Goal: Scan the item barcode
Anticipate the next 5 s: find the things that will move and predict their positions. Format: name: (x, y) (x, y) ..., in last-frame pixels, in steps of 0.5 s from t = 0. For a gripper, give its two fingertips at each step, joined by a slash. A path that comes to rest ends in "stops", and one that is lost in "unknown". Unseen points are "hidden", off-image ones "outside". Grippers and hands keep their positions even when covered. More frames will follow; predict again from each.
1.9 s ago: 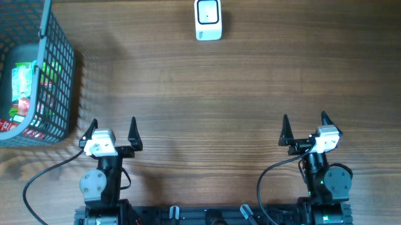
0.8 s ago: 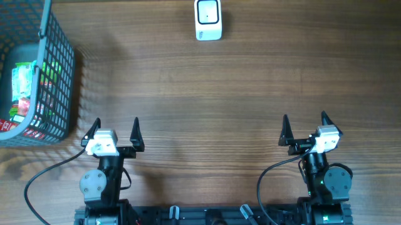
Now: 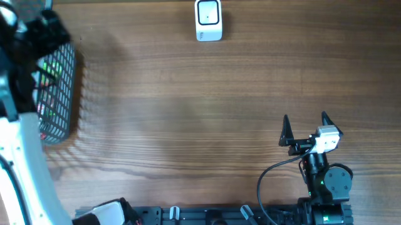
green snack bag: (36, 89) (36, 89) (34, 88) (20, 77) hidden (177, 88) (201, 105) (207, 109) (209, 116) (209, 117) (205, 117)
light teal packet: hidden (23, 82) (23, 75) hidden hidden (178, 55) (196, 84) (199, 80) (198, 91) (202, 95) (188, 98)
small pink tissue pack: (29, 107) (29, 107) (30, 108) (36, 105) stops
left gripper: (31, 14)/(61, 26) (0, 65)/(14, 74) (12, 67)/(24, 75) (4, 62)/(13, 70) outside (174, 55)/(180, 67) (206, 82)/(208, 98) (202, 67)/(202, 81) (200, 83)/(199, 96) (205, 93)/(204, 105) (200, 84)/(199, 98)

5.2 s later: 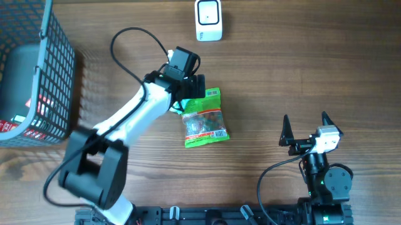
green snack bag: (204, 117) (204, 117) (204, 117) (204, 117) (204, 117) (211, 117) (235, 121) stops
light teal packet: (183, 99) (166, 109) (165, 116) (165, 117) (165, 117) (183, 117) (206, 114) stops
small pink tissue pack: (38, 104) (38, 104) (38, 104) (38, 104) (38, 104) (38, 104) (38, 104) (34, 105) (24, 105) (24, 105) (32, 107)
slim dark green box: (29, 121) (29, 121) (29, 121) (29, 121) (29, 121) (29, 121) (29, 121) (29, 121) hidden hidden (18, 126)
red stick sachet: (22, 130) (22, 130) (22, 130) (22, 130) (22, 130) (22, 130) (22, 130) (22, 130) hidden (7, 133) (11, 136)
grey mesh basket: (30, 72) (30, 72) (30, 72) (30, 72) (30, 72) (30, 72) (30, 72) (28, 72) (22, 74) stops
left gripper: (197, 80)/(197, 96) (172, 97)/(170, 110) (177, 96)/(177, 114) (184, 97)/(185, 116) (153, 97)/(154, 112) (175, 109)/(175, 122) (179, 94)/(180, 111) (93, 54)/(103, 73) (22, 36)/(34, 53) outside outside

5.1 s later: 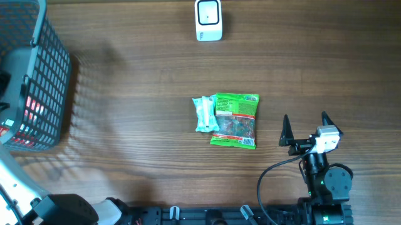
small pink tissue pack: (34, 107) (33, 107) (32, 106) (73, 111) (125, 116) (166, 121) (169, 122) (174, 125) (173, 126) (172, 127) hidden
left gripper: outside (9, 91)/(12, 108) (16, 93)/(16, 113) (63, 97)/(64, 115) (121, 100)/(122, 116) (166, 104)/(166, 119) (163, 105)/(162, 120) (172, 107)/(173, 121) (190, 115)/(188, 128) (189, 117)/(187, 130) (187, 121)/(184, 134)

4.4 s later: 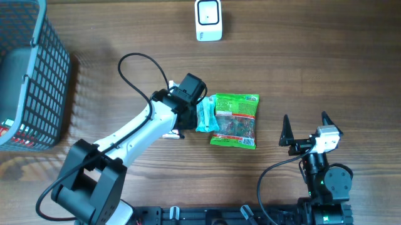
small pink tissue pack: (172, 127) hidden hidden (168, 128) (168, 127) (168, 125) hidden (184, 123) hidden hidden hidden
left gripper: (190, 116)/(187, 129) (187, 120)/(185, 133) (188, 125)/(185, 138) (200, 130)/(194, 143) (200, 134)/(193, 147) (201, 130)/(195, 143) (195, 115)/(190, 128) (193, 112)/(189, 126) (193, 115)/(189, 128) (191, 115)/(188, 128) (187, 111)/(185, 124)

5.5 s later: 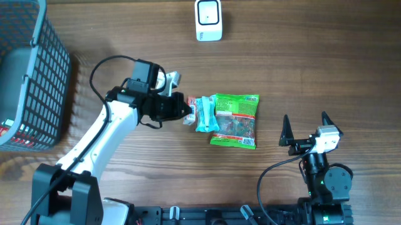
slim dark green box: (18, 126) (18, 126) (18, 126) (18, 126) hidden hidden hidden hidden (160, 117) stops
left gripper: (190, 108)/(189, 112) (189, 112)/(189, 116) (184, 98)/(184, 104) (177, 80)/(178, 88) (55, 26)/(63, 39) (11, 109)/(11, 124) (42, 110)/(40, 122) (93, 110)/(88, 120) (144, 111)/(136, 118) (85, 74)/(85, 82) (7, 66)/(13, 78)

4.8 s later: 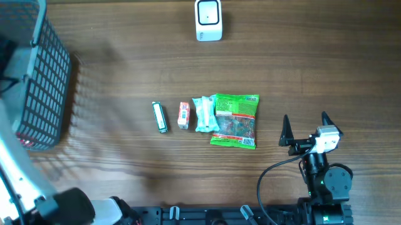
red stick sachet: (12, 137) (12, 137) (13, 127) (45, 83) (128, 111) (147, 121) stops
left gripper: (5, 38)/(14, 47) (10, 109)/(10, 124) (11, 117)/(11, 126) (52, 84)/(54, 91) (115, 81)/(123, 97) (129, 81)/(139, 102) (134, 85)/(145, 104) (137, 88)/(148, 106) stops
right gripper: (286, 114)/(323, 111) (286, 114)/(323, 111) (286, 114)/(323, 111) (286, 114)/(323, 111) (286, 114)/(323, 111) (286, 114)/(323, 111) (285, 114)/(323, 111) (285, 113)/(320, 110) (265, 107)/(283, 101) (213, 112)/(215, 100) (180, 122)/(180, 106)

